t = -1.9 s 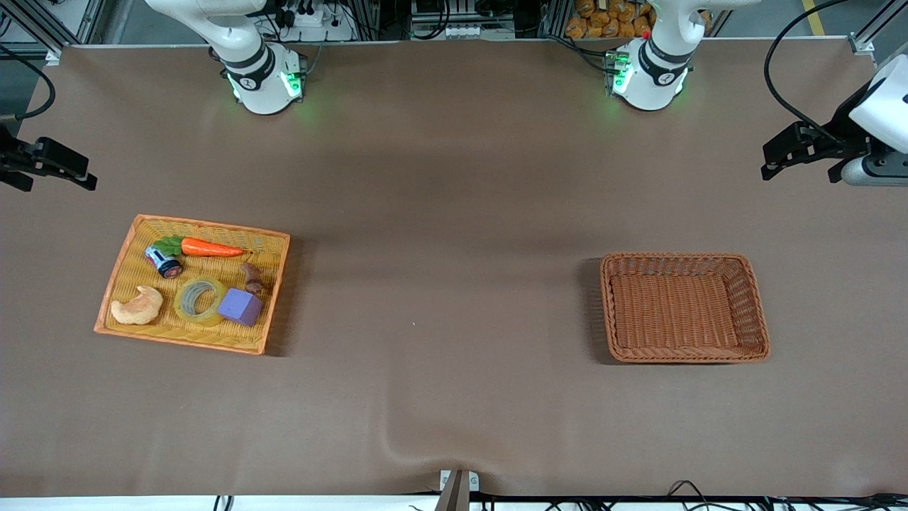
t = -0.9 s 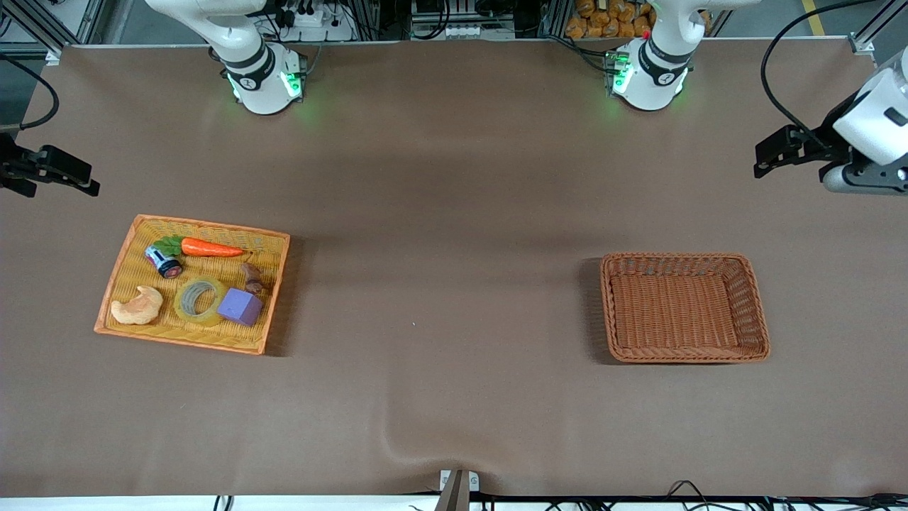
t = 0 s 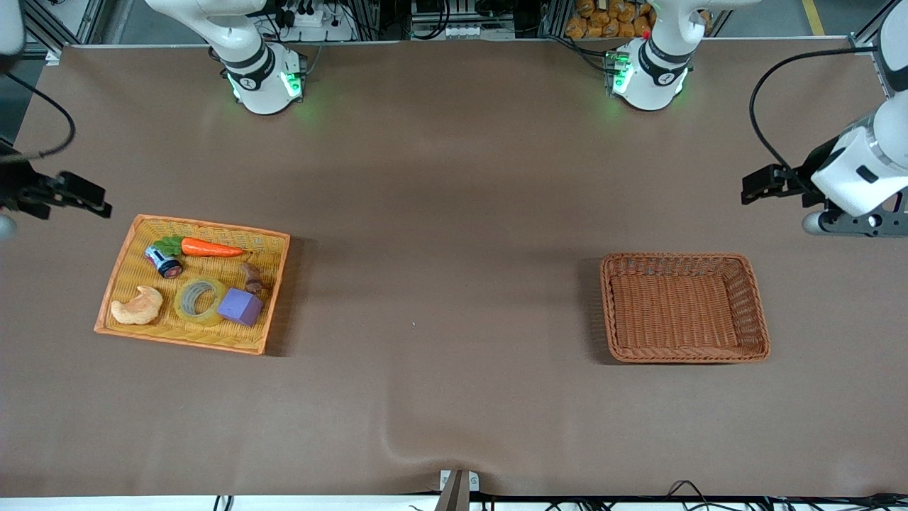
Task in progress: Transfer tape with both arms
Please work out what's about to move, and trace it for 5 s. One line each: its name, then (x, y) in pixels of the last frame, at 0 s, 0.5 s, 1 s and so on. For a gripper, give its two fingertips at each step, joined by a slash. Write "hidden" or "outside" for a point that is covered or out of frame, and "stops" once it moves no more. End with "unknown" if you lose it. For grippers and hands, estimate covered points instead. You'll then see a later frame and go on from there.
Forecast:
yellow tape roll: (201, 301) (201, 301) (201, 301) (201, 301) (201, 301) (202, 301) (199, 299) (215, 288) (314, 282) (428, 278) (448, 268)
robot's left gripper: (745, 200)/(800, 202) (742, 226)/(789, 218) (743, 234)/(786, 223) (737, 235)/(780, 223) (734, 235)/(777, 223) (730, 235)/(774, 224) (728, 236)/(772, 225) (727, 237)/(770, 225) (726, 237)/(769, 226) (724, 237)/(768, 226) (701, 243)/(744, 231)
robot's right gripper: (51, 214)/(108, 213) (112, 251)/(159, 245) (126, 269)/(167, 258) (173, 277)/(210, 257) (186, 294)/(218, 268) (190, 300)/(219, 276) (199, 290)/(207, 284) (203, 270)/(210, 264) (339, 257)/(349, 254) (444, 273)/(453, 273) (461, 268)/(474, 269)

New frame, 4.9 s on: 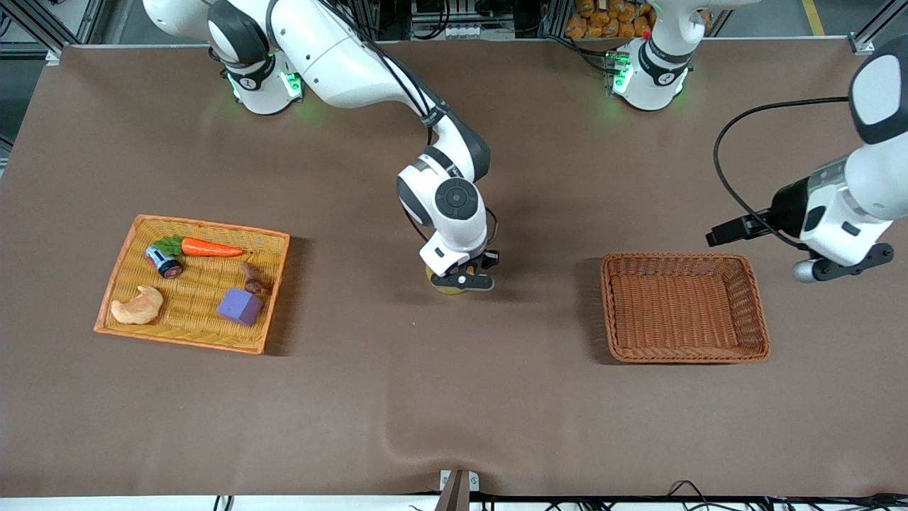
yellow tape roll: (448, 268) (448, 268) (448, 268) (448, 268) (448, 268) (448, 268) (447, 269) (445, 271) (467, 277) (521, 290) (604, 298)
robot's left gripper: (710, 241)/(754, 229) (663, 257)/(707, 244) (578, 269)/(619, 251) (517, 252)/(555, 234) (469, 253)/(503, 234) (452, 257)/(485, 237) (445, 263)/(476, 245) (455, 262)/(470, 253) (459, 258)/(467, 254) (531, 276)/(538, 269) (635, 295)/(642, 288)
robot's right gripper: (465, 269)/(473, 270) (422, 273)/(456, 276) (304, 272)/(350, 277) (194, 250)/(241, 254) (107, 230)/(154, 238) (74, 214)/(129, 218) stops

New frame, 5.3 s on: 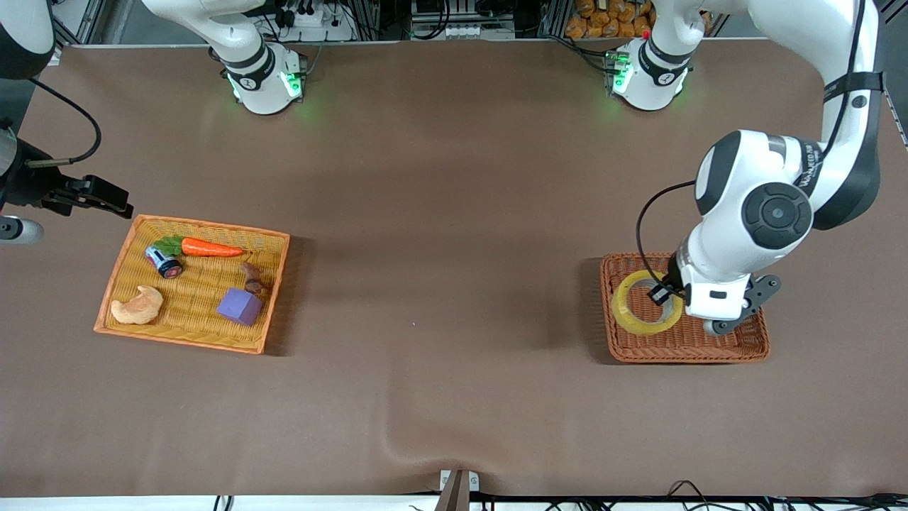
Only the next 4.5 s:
yellow tape roll: (647, 302) (690, 292) (690, 285) (683, 291) (678, 297) stops
robot's left gripper: (660, 291)/(668, 284) (706, 284)/(714, 279) (705, 279)/(713, 275) (693, 290)/(701, 286) (696, 304)/(727, 288) (710, 273)/(754, 263) (725, 223)/(777, 221) (748, 194)/(805, 193) (760, 178)/(820, 181) (752, 182)/(811, 185)

